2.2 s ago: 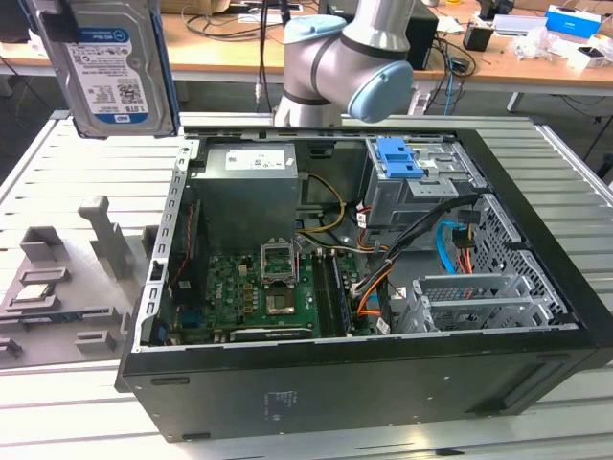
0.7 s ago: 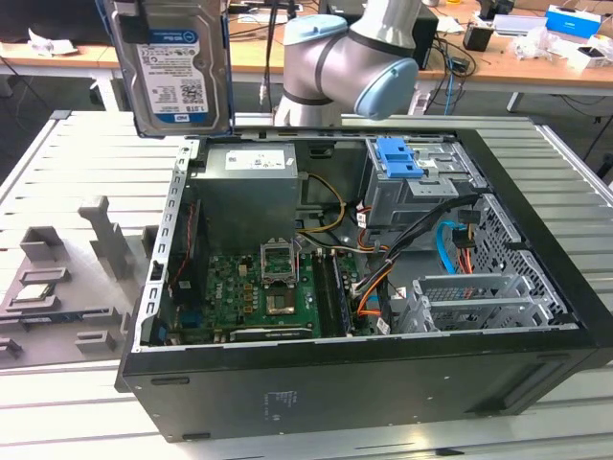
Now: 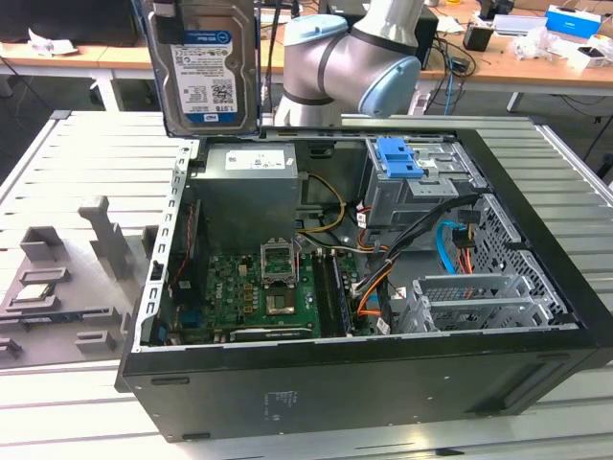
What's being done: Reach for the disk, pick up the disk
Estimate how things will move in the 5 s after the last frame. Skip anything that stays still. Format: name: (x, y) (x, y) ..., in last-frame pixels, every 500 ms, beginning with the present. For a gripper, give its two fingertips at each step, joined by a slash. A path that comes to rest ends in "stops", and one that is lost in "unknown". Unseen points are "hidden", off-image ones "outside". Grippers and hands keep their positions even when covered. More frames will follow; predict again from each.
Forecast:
hard disk in blue caddy: (203, 62) (231, 62) (255, 61) (276, 61) (298, 61) (316, 61) (331, 61) (333, 64) (334, 67) (335, 71) (336, 75)
gripper: (174, 33)/(171, 43) (201, 33)/(198, 44) (227, 34)/(226, 44) (249, 34)/(250, 45) (272, 34)/(274, 45) (293, 35)/(295, 45) (304, 35)/(307, 45) (306, 35)/(309, 46) (306, 39)/(310, 49) (307, 42)/(310, 53) (308, 45)/(311, 57)

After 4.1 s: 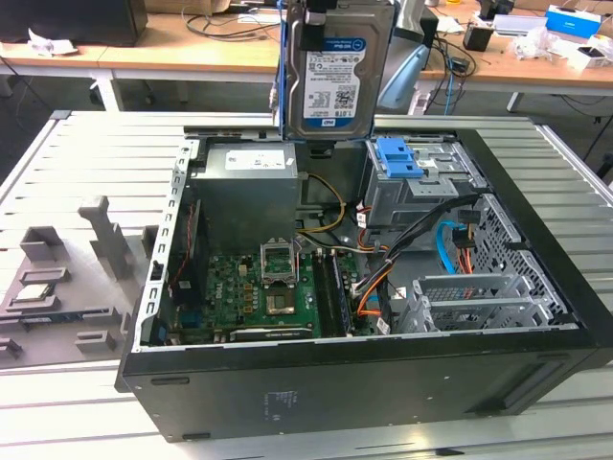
hard disk in blue caddy: (334, 68) (335, 72) (336, 75) (337, 79) (339, 83) (339, 85) (341, 90) (344, 95) (345, 97) (346, 101) (348, 105)
gripper: (307, 39)/(310, 50) (307, 42)/(311, 53) (308, 46)/(311, 57) (309, 49)/(312, 61) (309, 52)/(313, 64) (310, 55)/(313, 68) (311, 59)/(314, 72) (312, 64)/(315, 78) (312, 67)/(316, 81) (313, 70)/(317, 85) (314, 74)/(318, 89)

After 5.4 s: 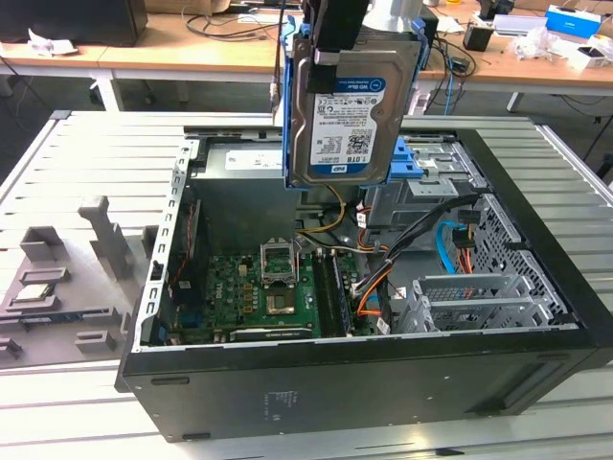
hard disk in blue caddy: (349, 109) (350, 114) (351, 118) (353, 123) (355, 129) (357, 135) (358, 140) (361, 147) (363, 154) (365, 161) (368, 172)
gripper: (314, 78)/(319, 93) (315, 82)/(320, 98) (316, 86)/(320, 102) (317, 90)/(321, 107) (318, 94)/(322, 111) (319, 101)/(324, 119) (320, 106)/(325, 125) (321, 112)/(327, 132) (322, 118)/(328, 138) (324, 127)/(330, 149) (326, 137)/(332, 160)

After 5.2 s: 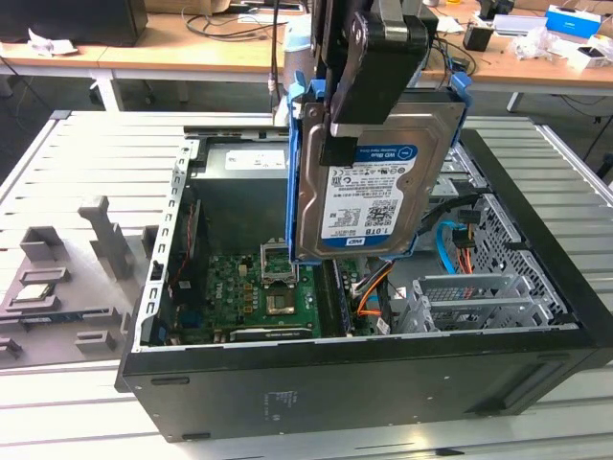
hard disk in blue caddy: (370, 177) (371, 189) (372, 201) (372, 213) (373, 221) (376, 228) (389, 227) (404, 227) (419, 226) (434, 226) (449, 225)
gripper: (327, 141)/(333, 166) (327, 152)/(334, 177) (328, 167)/(334, 193) (328, 180)/(334, 207) (328, 190)/(335, 218) (334, 197)/(341, 225) (351, 197)/(359, 224) (362, 197)/(371, 224) (378, 197)/(388, 224) (395, 197)/(406, 224) (410, 196)/(422, 224)

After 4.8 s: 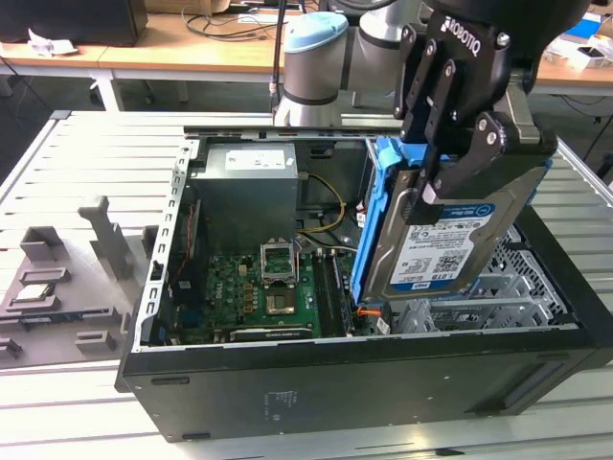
hard disk in blue caddy: (443, 225) (457, 225) (470, 225) (483, 224) (500, 224) (522, 223) (532, 224) (536, 225) (532, 224) (527, 222) (523, 221)
gripper: (405, 196)/(416, 224) (420, 196)/(433, 223) (436, 196)/(450, 223) (451, 196)/(466, 223) (469, 196)/(485, 223) (496, 196)/(514, 222) (510, 197)/(529, 223) (509, 202)/(527, 228) (507, 202)/(524, 228) (503, 200)/(519, 225) (495, 194)/(509, 218)

